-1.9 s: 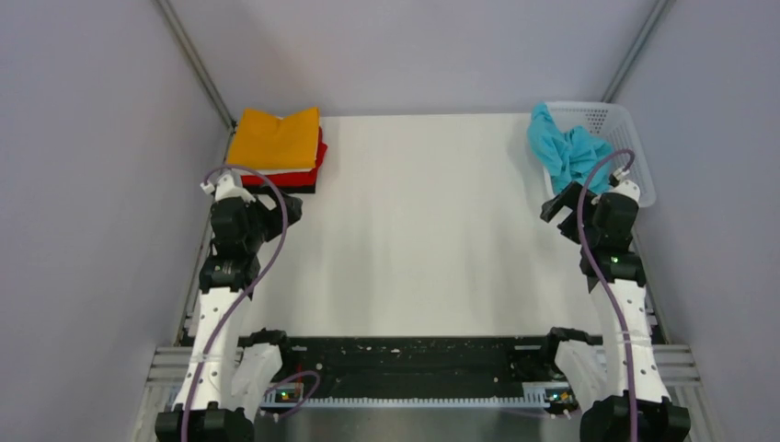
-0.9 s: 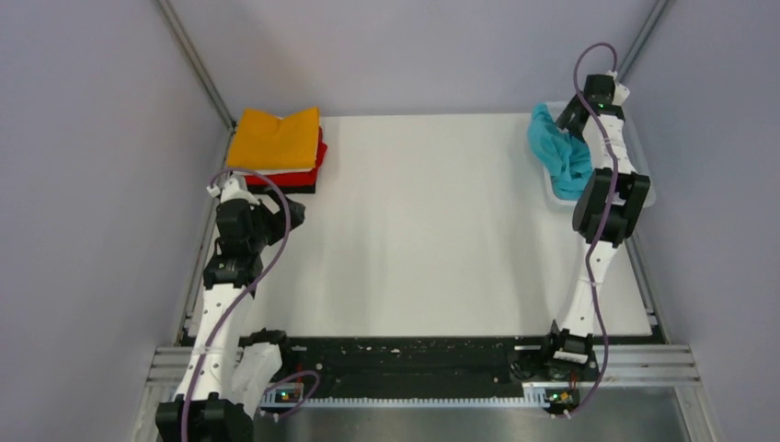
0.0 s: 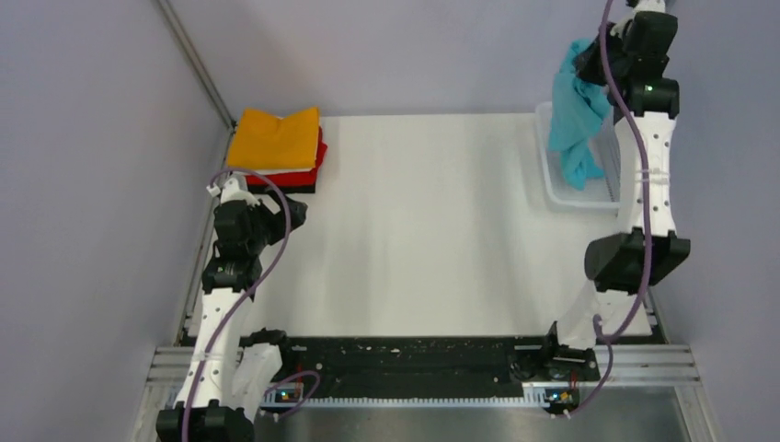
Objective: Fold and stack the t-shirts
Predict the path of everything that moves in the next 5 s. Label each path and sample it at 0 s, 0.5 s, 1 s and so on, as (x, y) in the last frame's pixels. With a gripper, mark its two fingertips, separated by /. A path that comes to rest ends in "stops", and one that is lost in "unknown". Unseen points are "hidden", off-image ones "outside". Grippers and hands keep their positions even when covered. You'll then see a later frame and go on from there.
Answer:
turquoise t-shirt: (579, 112) (433, 167) (443, 249) (444, 250) (442, 243) (442, 230) (442, 220) (441, 219) (435, 211) (401, 183) (408, 218)
robot's left gripper: (278, 222)/(304, 205) (275, 226)/(301, 208) (280, 243)/(304, 222) (301, 243)/(322, 222) (327, 223)/(327, 223) (336, 257)/(336, 257) (332, 253)/(332, 253) (333, 252)/(333, 252) (323, 223)/(323, 223) (238, 125)/(238, 125) (160, 124)/(160, 124)
robot's right gripper: (572, 61)/(573, 62) (452, 96)/(453, 95) (475, 194)/(511, 190) (459, 275)/(494, 271) (471, 272)/(505, 281) (463, 191)/(493, 198) (510, 230)/(544, 242) (517, 253)/(537, 261) (528, 231)/(529, 232) (597, 113)/(597, 113) (657, 131)/(658, 131)

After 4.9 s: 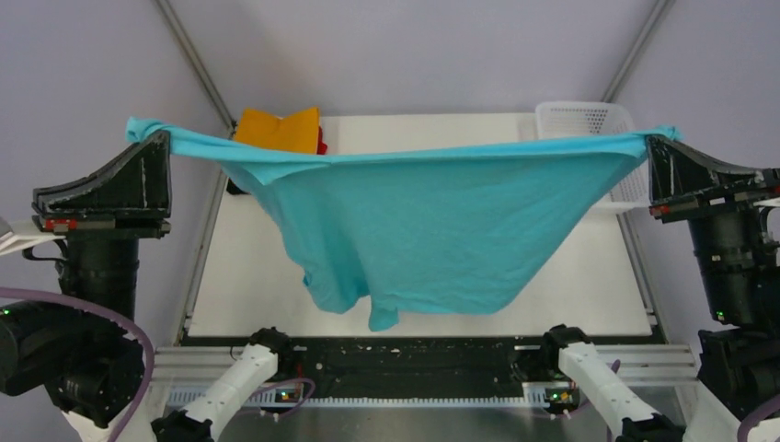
turquoise t-shirt: (407, 215) (413, 240) (436, 268) (429, 252) (429, 253) (429, 253) (429, 253) (429, 252) (429, 248) stops
robot's left gripper: (161, 123)/(161, 123) (260, 94)/(260, 94) (334, 172)/(334, 172) (337, 134)/(356, 128) (339, 145)/(368, 134) (361, 181)/(386, 167) (362, 178)/(376, 170) (369, 171)/(369, 171) (378, 139)/(397, 122) (344, 152)/(371, 135) (340, 212)/(368, 198)
robot's right gripper: (656, 127)/(657, 127) (584, 155)/(585, 155) (525, 203)/(526, 203) (510, 168)/(521, 172) (471, 170)/(503, 178) (462, 212)/(492, 219) (462, 212)/(493, 219) (464, 212)/(495, 218) (468, 212)/(499, 218) (473, 206)/(505, 213) (487, 212)/(519, 222)

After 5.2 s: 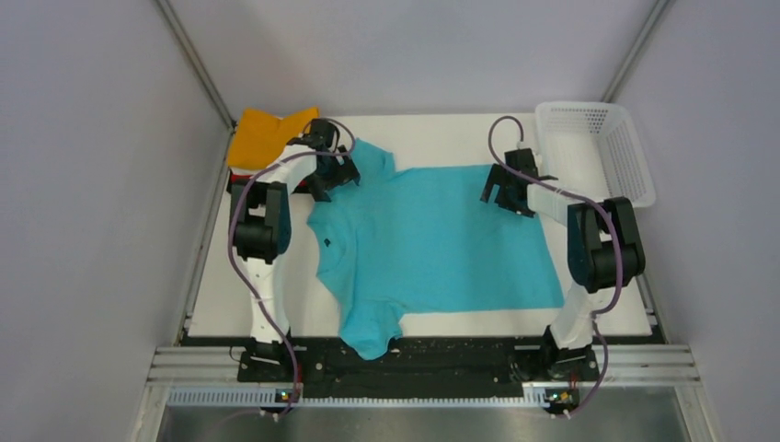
turquoise t-shirt: (429, 243) (423, 221) (423, 221) (423, 221) (423, 221) (423, 221) (422, 223) (422, 223) (422, 217) (424, 206) (423, 198)
robot's left gripper: (330, 201)/(356, 186) (334, 173)/(360, 161) (350, 198)/(382, 191) (348, 307)/(380, 305) (359, 324)/(376, 324) (348, 323)/(348, 323) (343, 320)/(343, 320) (344, 313)/(344, 313) (351, 274)/(351, 274) (348, 221)/(348, 221) (343, 192)/(343, 192)
robot's right gripper: (487, 200)/(518, 211) (486, 178)/(516, 189) (493, 188)/(526, 200) (508, 237)/(540, 252) (515, 237)/(548, 254) (524, 254)/(554, 274) (531, 275)/(548, 289) (541, 281)/(541, 281) (538, 262)/(539, 263) (534, 223)/(535, 223) (532, 202)/(532, 202)

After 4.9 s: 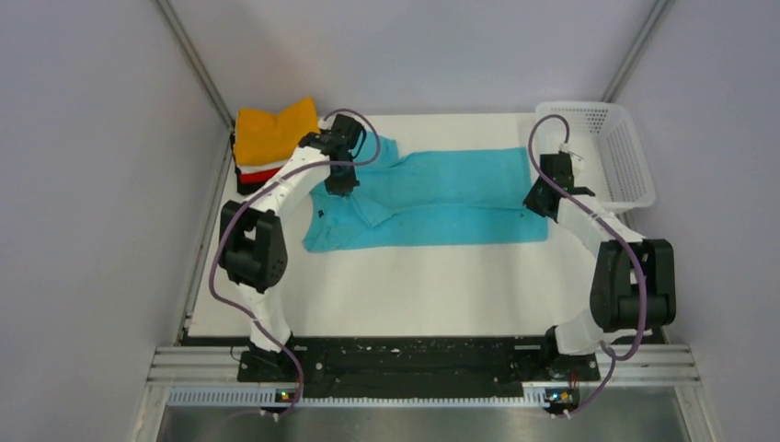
turquoise t-shirt: (423, 198) (423, 198) (423, 198) (420, 212) (420, 240) (419, 258) stops
robot's left gripper: (344, 194)/(344, 194) (326, 171)/(357, 164) (338, 234)/(368, 223) (334, 257)/(361, 241) (319, 311)/(346, 289) (322, 255)/(352, 238) (341, 161)/(370, 155) (349, 167)/(365, 164) (361, 170)/(361, 170) (357, 169)/(357, 169) (358, 182)/(358, 182)
robot's right gripper: (532, 205)/(533, 205) (509, 190)/(534, 200) (474, 214)/(504, 221) (481, 236)/(511, 246) (482, 285)/(514, 300) (487, 262)/(520, 274) (493, 215)/(527, 227) (496, 216)/(529, 229) (500, 210)/(533, 222) (501, 199)/(533, 210) (506, 198)/(533, 208)

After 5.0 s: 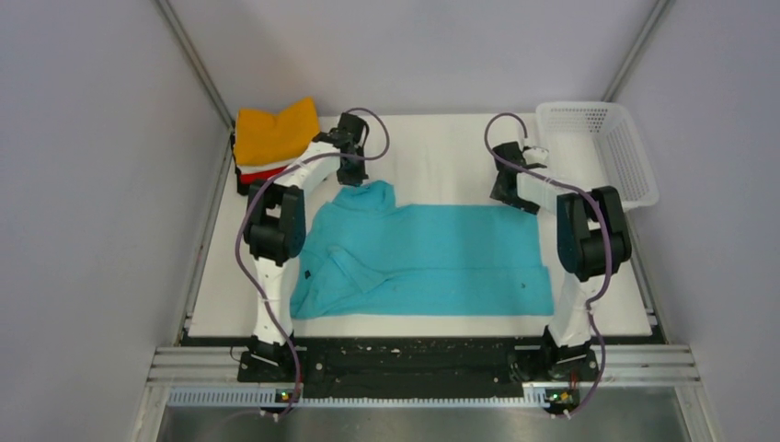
turquoise t-shirt: (419, 259) (419, 259) (419, 259) (419, 260) (419, 266) (419, 272) (419, 275) (420, 274) (420, 268) (425, 234) (425, 226)
robot's left gripper: (358, 185)/(358, 185) (356, 192)/(356, 192) (354, 199)/(354, 199) (353, 204)/(353, 204) (339, 219)/(339, 219) (331, 249)/(331, 249) (323, 277)/(323, 277) (302, 304)/(333, 284) (349, 255)/(376, 236) (421, 154)/(434, 133) (424, 140)/(435, 119)
robot's right gripper: (506, 199)/(532, 208) (512, 202)/(532, 210) (519, 208)/(529, 213) (524, 214)/(525, 214) (524, 226)/(525, 226) (530, 225)/(531, 225) (530, 228)/(531, 228) (517, 237)/(551, 249) (467, 244)/(497, 253) (426, 309)/(452, 303) (420, 305)/(447, 298)

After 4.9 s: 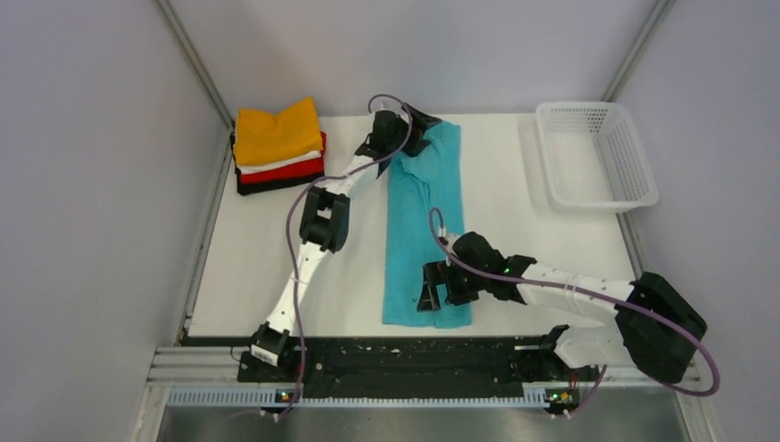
turquoise t-shirt: (425, 226) (425, 226) (425, 226) (426, 226) (428, 227) (425, 207) (425, 192) stops
robot's left gripper: (427, 141)/(438, 120) (395, 100)/(418, 84) (361, 288)/(393, 285) (382, 323)/(398, 320) (399, 324)/(399, 324) (410, 264)/(410, 264) (401, 204)/(401, 204) (394, 192)/(394, 191) (378, 179)/(406, 170) (365, 236)/(393, 224) (386, 241)/(395, 236)
robot's right gripper: (418, 307)/(444, 301) (447, 295)/(479, 293) (461, 316)/(479, 317) (463, 323)/(473, 324) (467, 327)/(468, 327) (453, 266)/(453, 266) (456, 209)/(456, 209) (455, 195)/(456, 195) (442, 176)/(470, 182) (450, 233)/(477, 240) (458, 239)/(470, 243)

